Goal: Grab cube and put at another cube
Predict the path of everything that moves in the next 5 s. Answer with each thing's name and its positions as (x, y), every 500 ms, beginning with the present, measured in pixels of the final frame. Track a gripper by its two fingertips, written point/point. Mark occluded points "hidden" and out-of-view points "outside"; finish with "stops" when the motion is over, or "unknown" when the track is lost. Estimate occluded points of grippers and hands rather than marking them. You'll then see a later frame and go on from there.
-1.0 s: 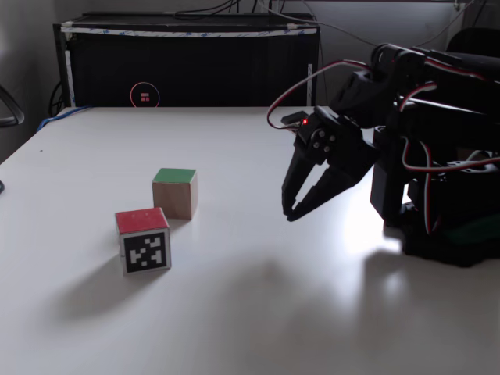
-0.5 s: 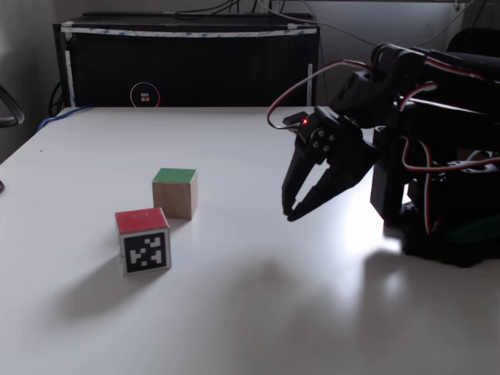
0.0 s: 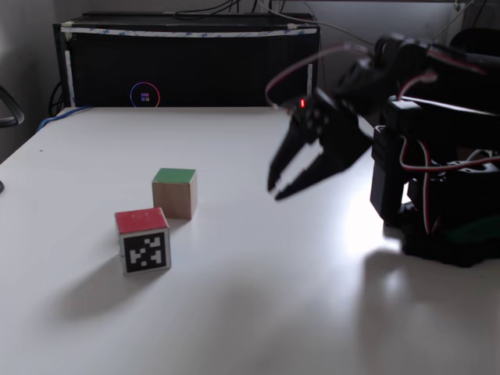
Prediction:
wooden cube with green top: (175, 194) (175, 194) (175, 194) (175, 194) (175, 194) (176, 192) (170, 184) (155, 186) (140, 188) (135, 191) (137, 193)
gripper: (279, 204)/(277, 202) (236, 171)/(200, 157) (211, 154)/(164, 136) (194, 174)/(146, 161) (198, 199)/(153, 192) (196, 199)/(162, 193) (186, 183)/(153, 172) (180, 194)/(141, 182) (163, 201)/(124, 190) (165, 205)/(120, 195) (170, 201)/(108, 188)

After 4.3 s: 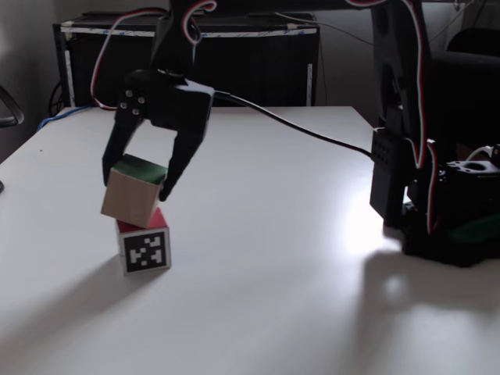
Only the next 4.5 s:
gripper: (159, 202)/(119, 192) (169, 205)/(113, 194) (196, 181)/(128, 168) (263, 157)/(208, 118) (266, 192)/(218, 156) (280, 219)/(273, 214) (294, 227)/(294, 227) (293, 224)/(293, 224) stops

